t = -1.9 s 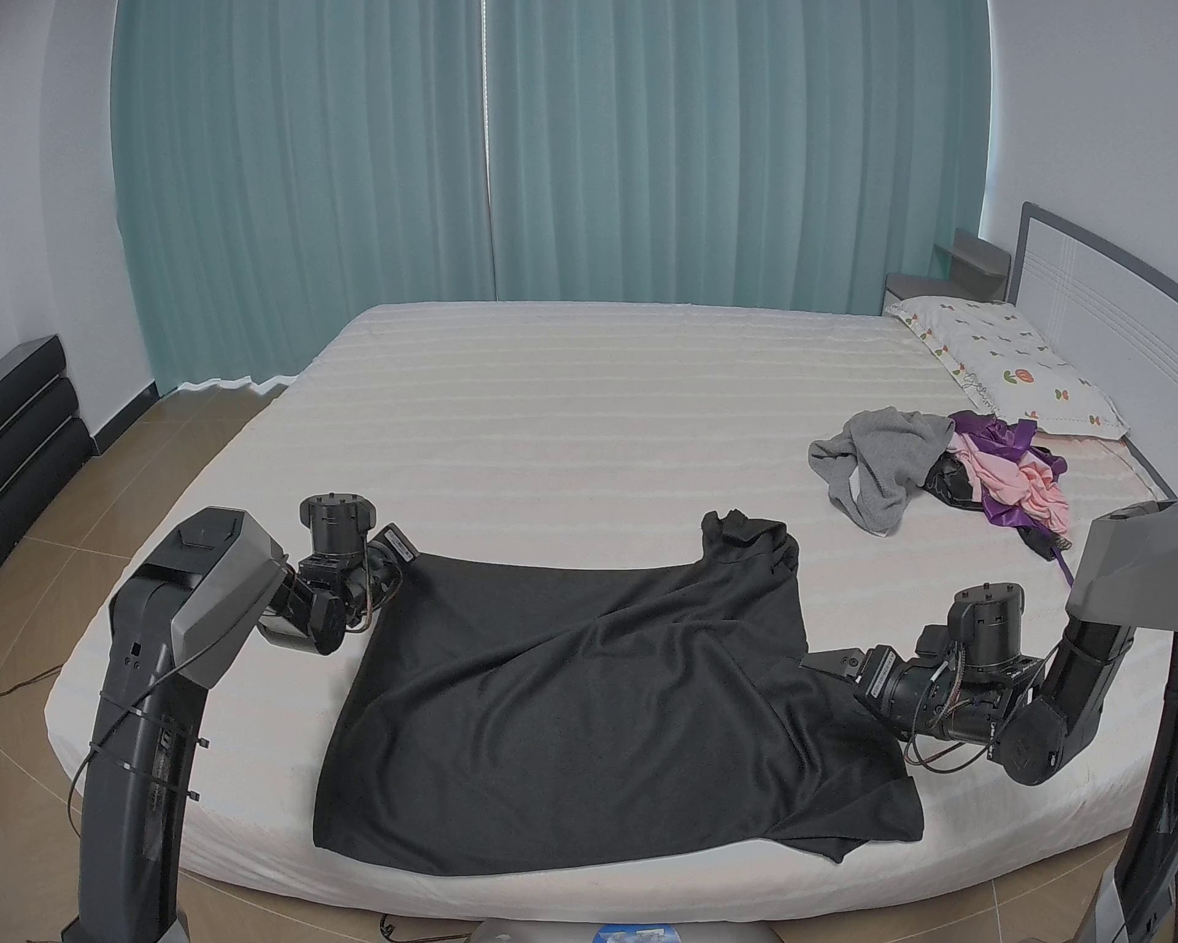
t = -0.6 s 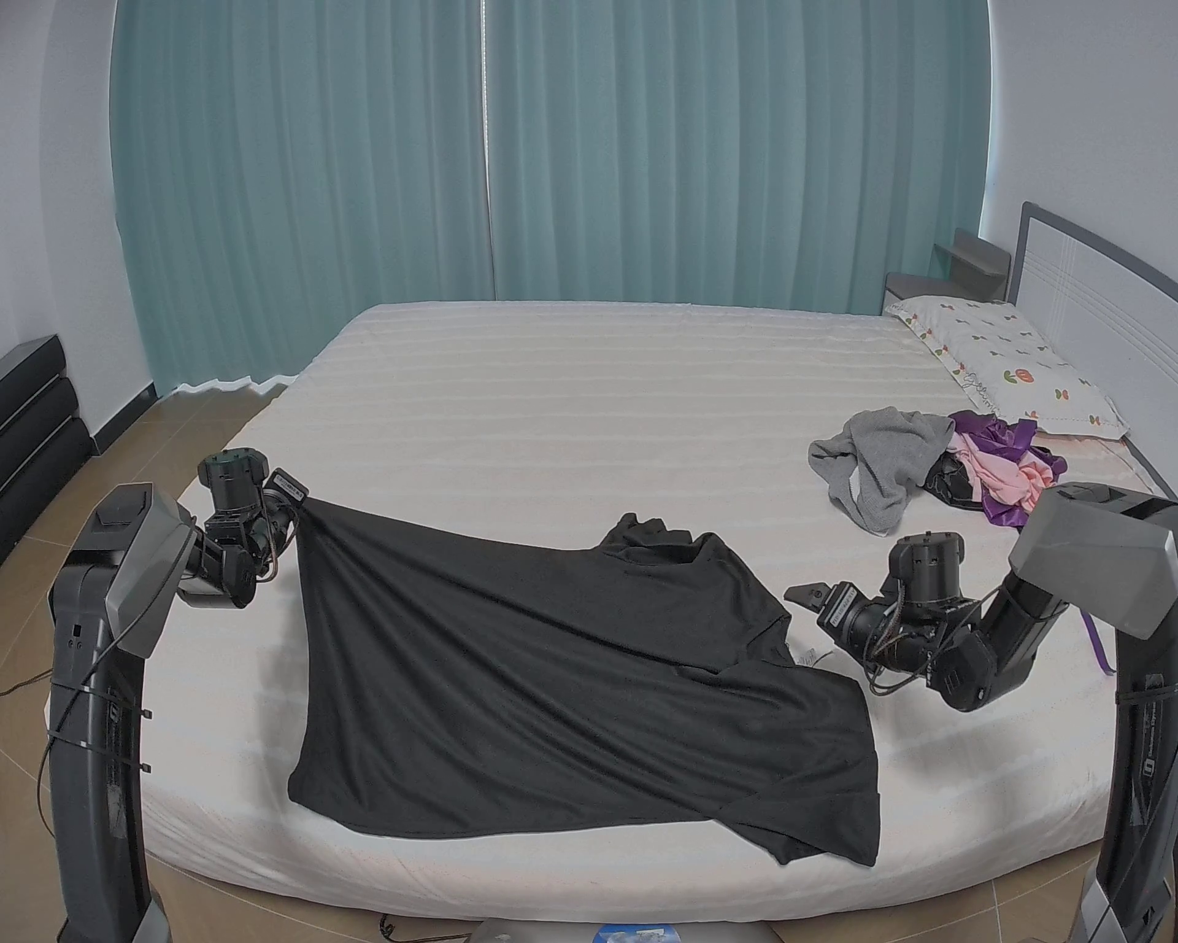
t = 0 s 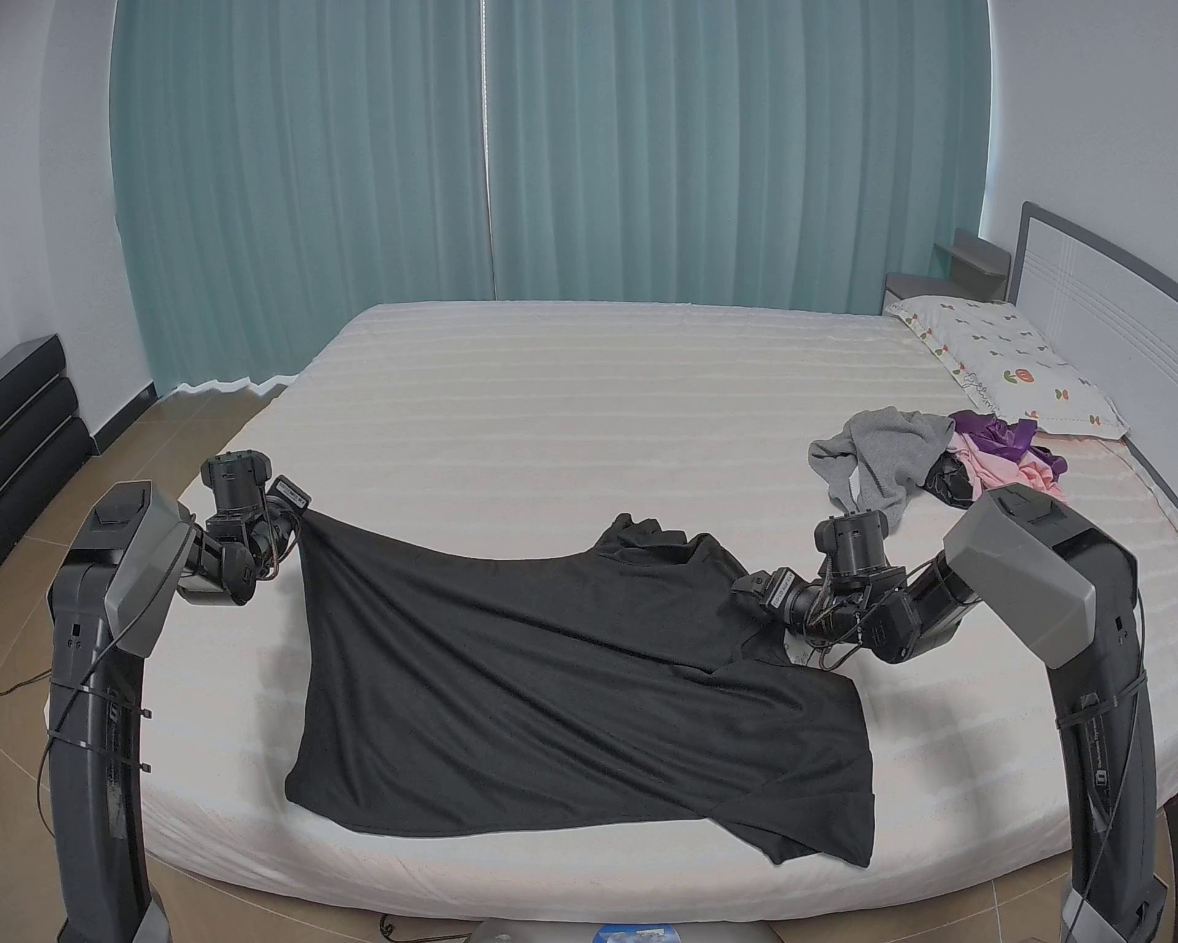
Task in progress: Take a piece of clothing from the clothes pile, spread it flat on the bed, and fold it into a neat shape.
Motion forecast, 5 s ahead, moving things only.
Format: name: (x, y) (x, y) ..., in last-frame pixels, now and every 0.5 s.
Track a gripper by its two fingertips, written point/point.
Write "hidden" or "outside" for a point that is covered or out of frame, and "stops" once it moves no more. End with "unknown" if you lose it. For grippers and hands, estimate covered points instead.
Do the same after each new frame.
black T-shirt: (578, 687) (583, 680) (589, 672) (589, 675) (590, 675) (592, 662) (595, 648) (596, 641) (596, 638) stops
robot's left gripper: (290, 508)/(292, 505) (298, 510)/(300, 507) (336, 506)/(338, 503) (341, 514)/(350, 501) (315, 549)/(347, 493) (300, 639)/(334, 576) (287, 740)/(329, 683) (289, 759)/(344, 716) (315, 740)/(318, 737) (301, 720)/(305, 717) (301, 713)/(304, 711)
robot's right gripper: (738, 593)/(790, 632) (775, 579)/(779, 582) (822, 503)/(826, 507) (810, 530)/(831, 549) (807, 541)/(852, 583) (833, 602)/(880, 647) (853, 650)/(896, 700) (839, 674)/(883, 721) (821, 696)/(869, 739) (814, 710)/(861, 743) (833, 662)/(836, 664)

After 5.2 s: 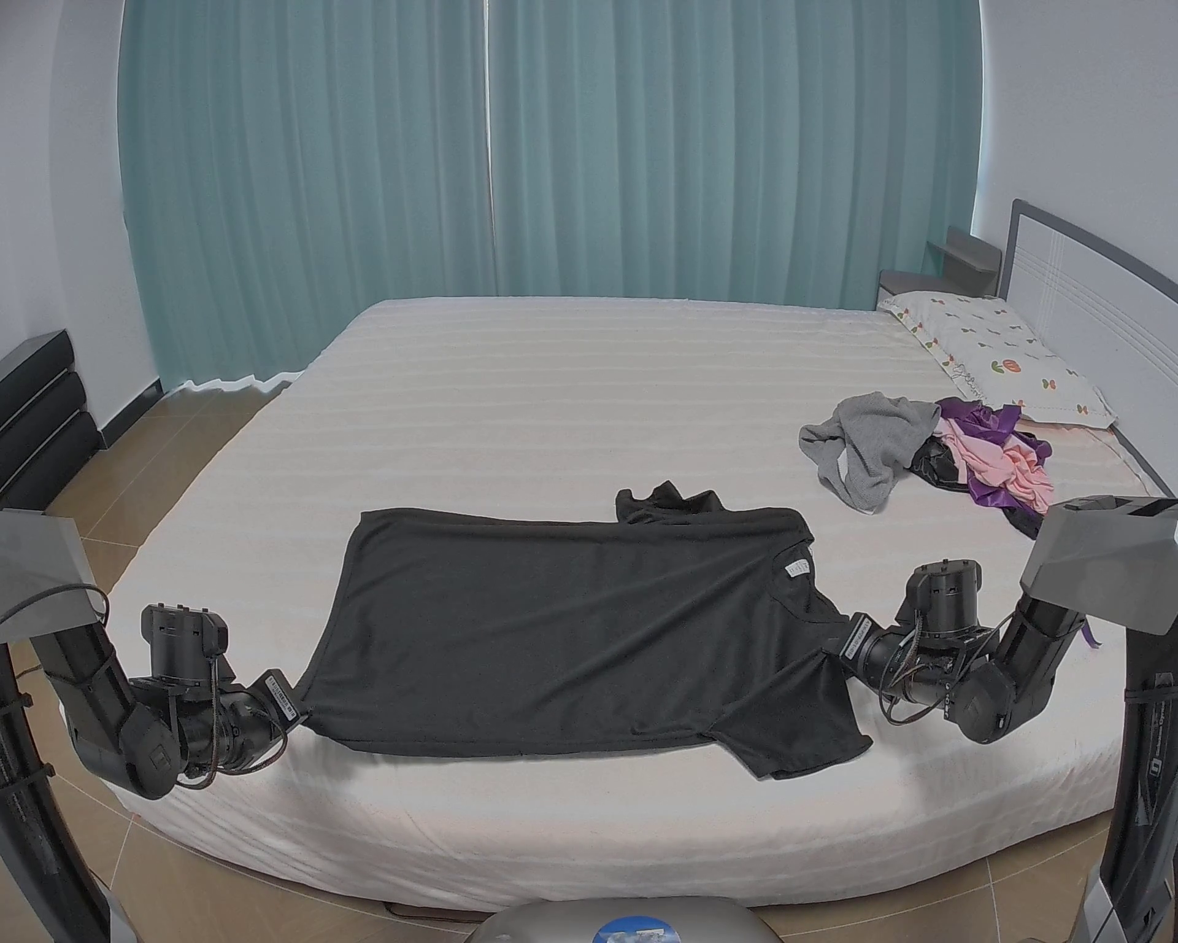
black T-shirt: (591, 630) (591, 631) (591, 632) (592, 630) (595, 643) (597, 664) (591, 667) (591, 667) (593, 667) (602, 672) (600, 676)
robot's left gripper: (301, 714)/(305, 711) (302, 715)/(305, 712) (302, 715)/(305, 712) (296, 709)/(299, 706) (275, 720)/(278, 718) (269, 753)/(273, 752) (272, 762)/(275, 761) (273, 763)/(277, 762) (274, 767)/(278, 766) (276, 772)/(280, 771) (263, 784)/(308, 773)
robot's right gripper: (828, 649)/(830, 652) (807, 661)/(859, 689) (806, 711)/(855, 729) (850, 742)/(853, 744) (887, 791)/(889, 792) (877, 847)/(885, 848) (842, 784)/(891, 800) (817, 738)/(871, 757) (853, 753)/(856, 754) (886, 786)/(889, 786) (859, 769)/(904, 782)

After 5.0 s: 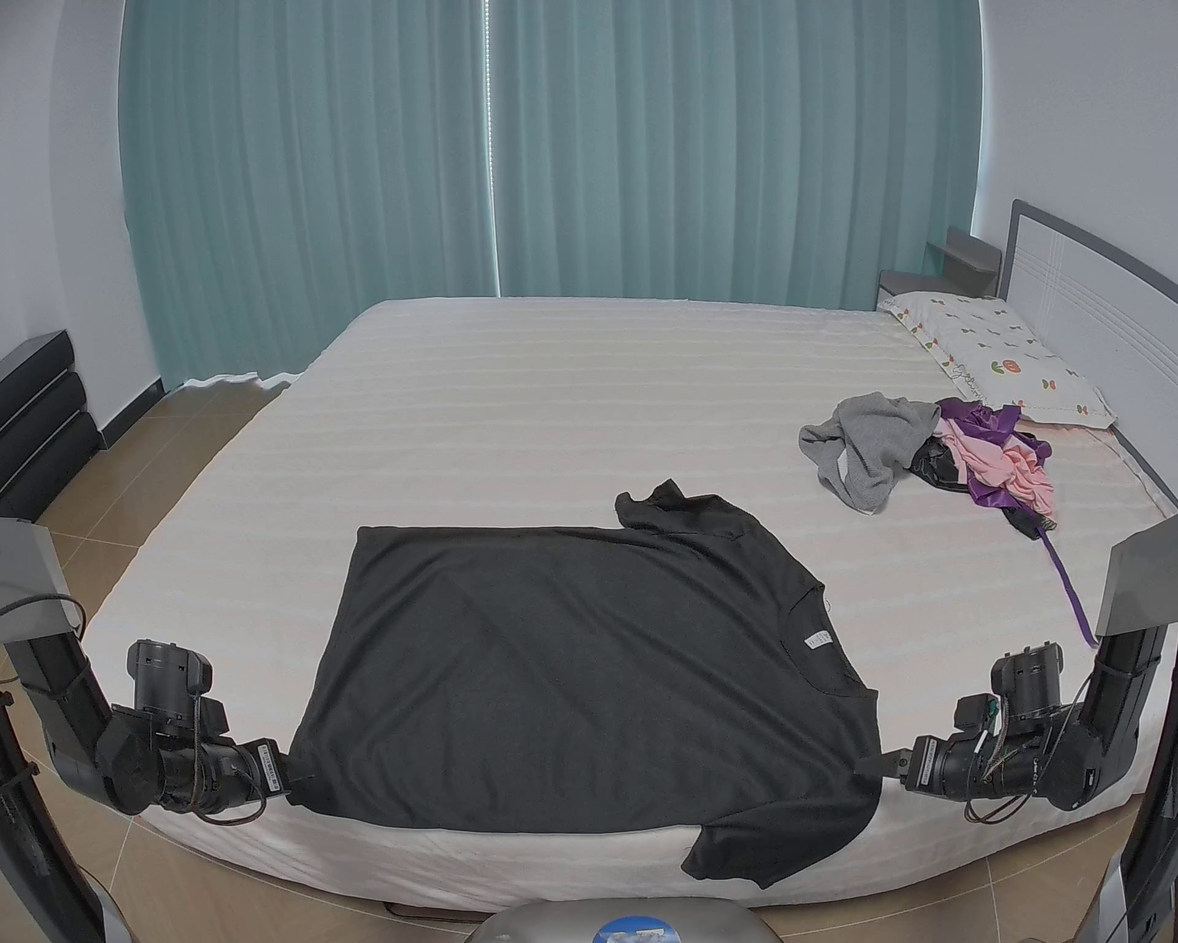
black T-shirt: (600, 676) (600, 676) (624, 679) (649, 683) (657, 711) (657, 724) stops
robot's left gripper: (263, 784)/(308, 773) (252, 761)/(315, 732) (251, 762)/(310, 727) (254, 764)/(312, 727) (260, 753)/(315, 711) (274, 686)/(325, 637) (324, 593)/(371, 545) (377, 549)/(415, 497) (385, 565)/(423, 516) (392, 575)/(431, 529) (395, 535)/(397, 532)
robot's right gripper: (859, 769)/(904, 782) (854, 721)/(896, 756) (852, 716)/(891, 758) (857, 702)/(894, 747) (861, 693)/(897, 739) (861, 689)/(897, 735) (860, 689)/(896, 735) (855, 698)/(893, 742) (848, 708)/(887, 751) stops

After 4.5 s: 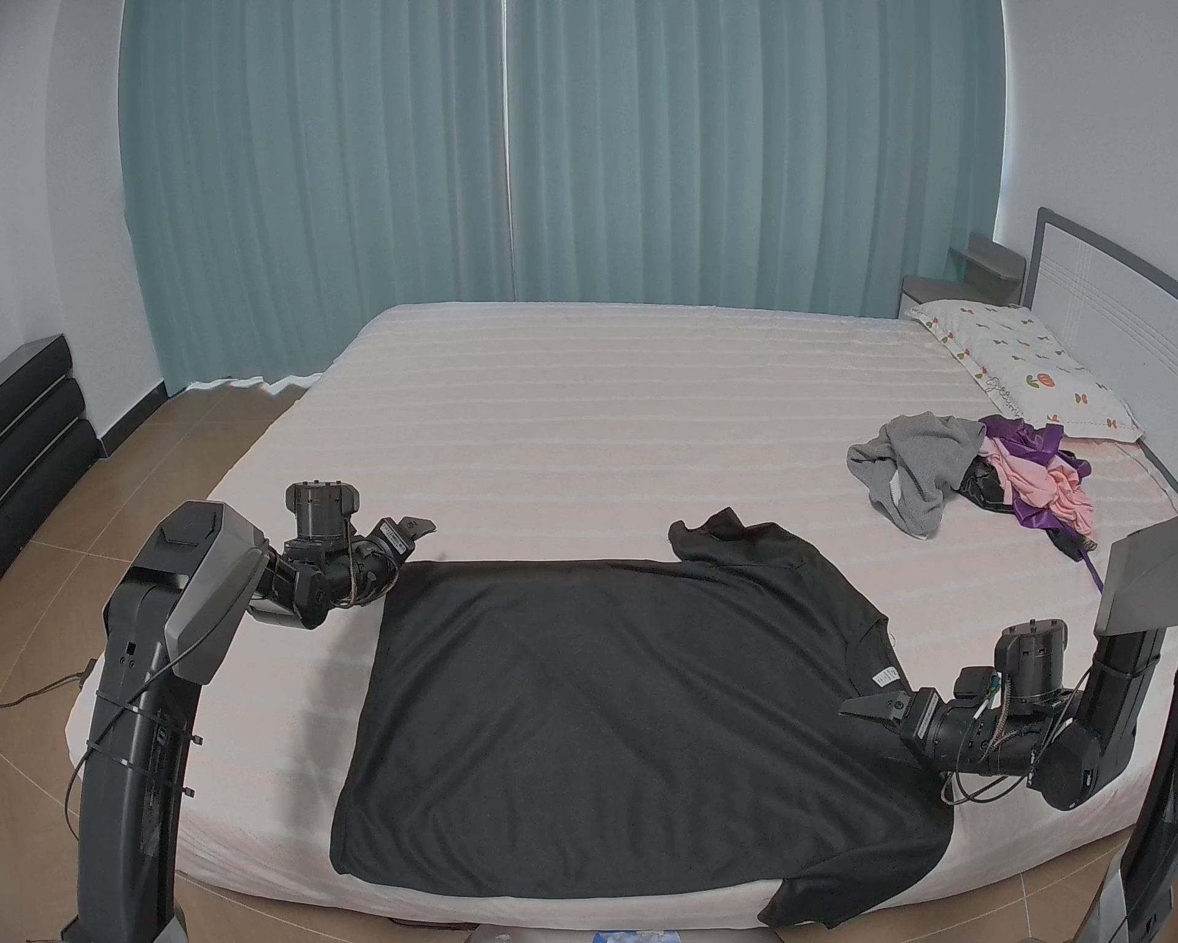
black T-shirt: (657, 724) (656, 722) (655, 721) (655, 722) (655, 722) (655, 722) (659, 711) (659, 702) stops
robot's left gripper: (392, 575)/(431, 529) (395, 535)/(397, 532) (390, 530)/(393, 527) (392, 538)/(394, 536) (394, 545)/(396, 542) (394, 545)/(396, 542) (394, 537)/(396, 534) (389, 520)/(392, 517) (393, 521)/(395, 518) (386, 547)/(412, 518) (366, 565)/(405, 515)
robot's right gripper: (844, 711)/(883, 753) (841, 703)/(880, 746) (823, 621)/(865, 668) (802, 539)/(853, 575) (791, 537)/(842, 565) (819, 559)/(822, 560) (847, 526)/(850, 528) (857, 486)/(860, 487) (856, 496)/(859, 497) (828, 517)/(868, 540) (855, 515)/(904, 546)

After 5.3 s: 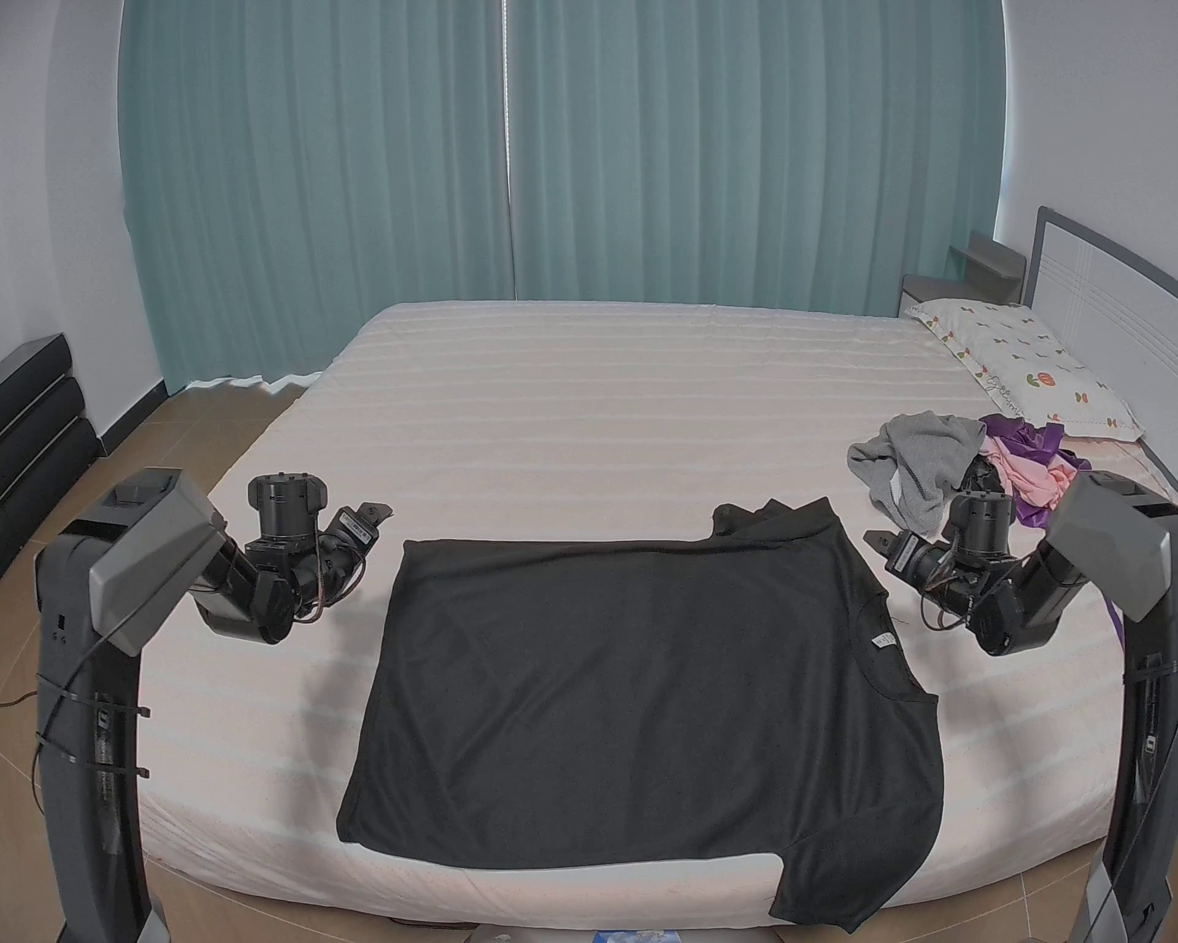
black T-shirt: (659, 700) (659, 700) (657, 678) (656, 656) (614, 653) (604, 661) stops
robot's left gripper: (349, 571)/(388, 515) (327, 681)/(368, 617) (327, 775)/(367, 708) (338, 773)/(375, 702) (330, 757)/(367, 688) (282, 751)/(328, 699) (288, 764)/(345, 729) (302, 761)/(363, 730) (304, 768)/(368, 744) (327, 762)/(331, 760) (332, 752)/(336, 750)
robot's right gripper: (869, 542)/(919, 575) (898, 630)/(944, 672) (904, 729)/(940, 775) (904, 724)/(939, 771) (876, 699)/(917, 741) (862, 696)/(901, 743) (861, 702)/(900, 749) (860, 706)/(899, 752) (860, 704)/(899, 751) (859, 707)/(899, 753) (853, 712)/(898, 754)

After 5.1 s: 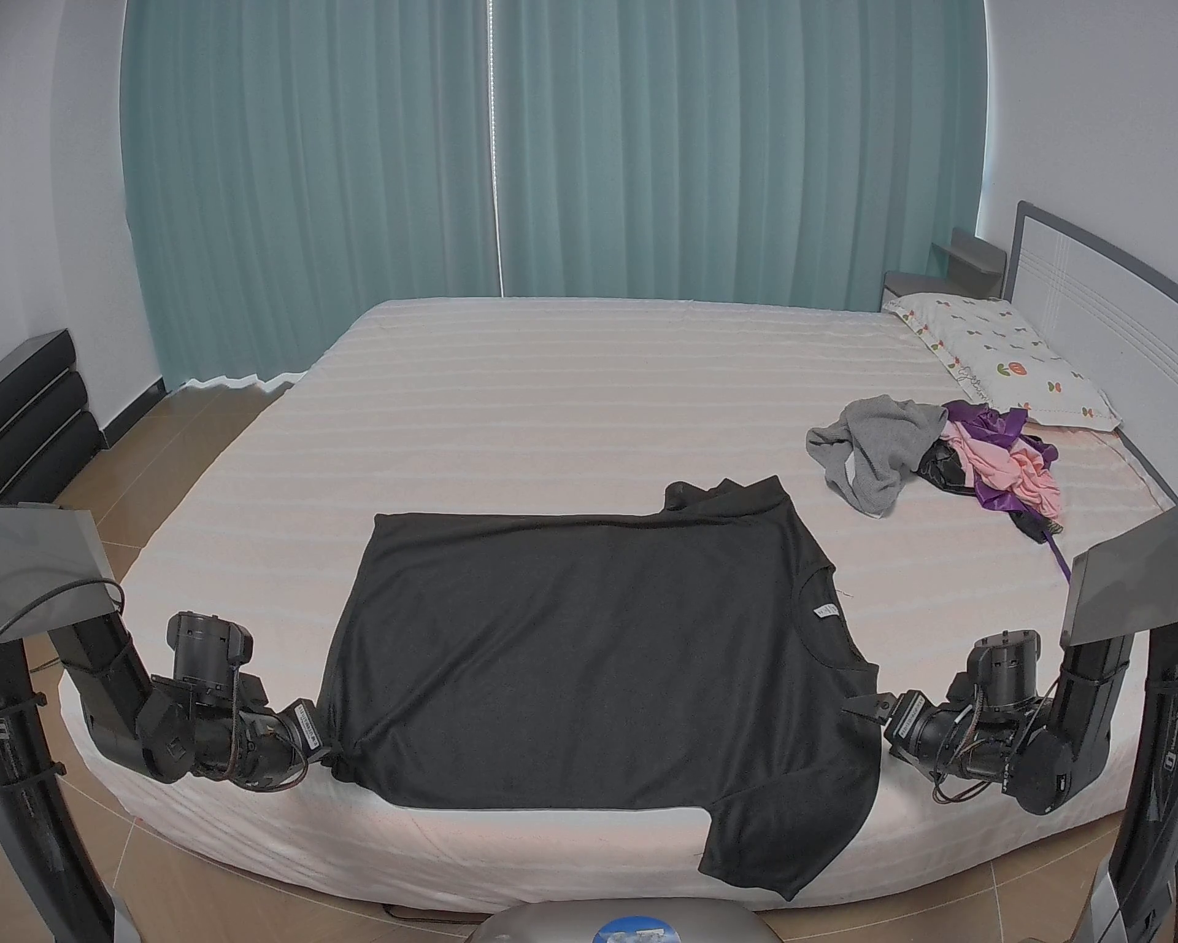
black T-shirt: (606, 661) (606, 661) (604, 656) (604, 656) (604, 656) (604, 656) (605, 656) (608, 659) (610, 666) (614, 682) (617, 711)
robot's left gripper: (336, 752)/(339, 750) (335, 755)/(339, 752) (335, 755)/(338, 753) (335, 755)/(338, 753) (335, 756)/(338, 754) (335, 757)/(338, 754) (336, 756)/(339, 754) (332, 763)/(335, 760) (324, 774)/(327, 772) (316, 793)/(320, 792) (301, 839)/(306, 839)
robot's right gripper: (848, 709)/(894, 752) (863, 722)/(872, 729) (862, 666)/(865, 668) (844, 648)/(893, 685) (842, 721)/(896, 734) (818, 760)/(872, 767) (850, 769)/(853, 770) (881, 779)/(884, 779) (883, 812)/(886, 813) (894, 837)/(897, 837) (912, 854)/(915, 854)

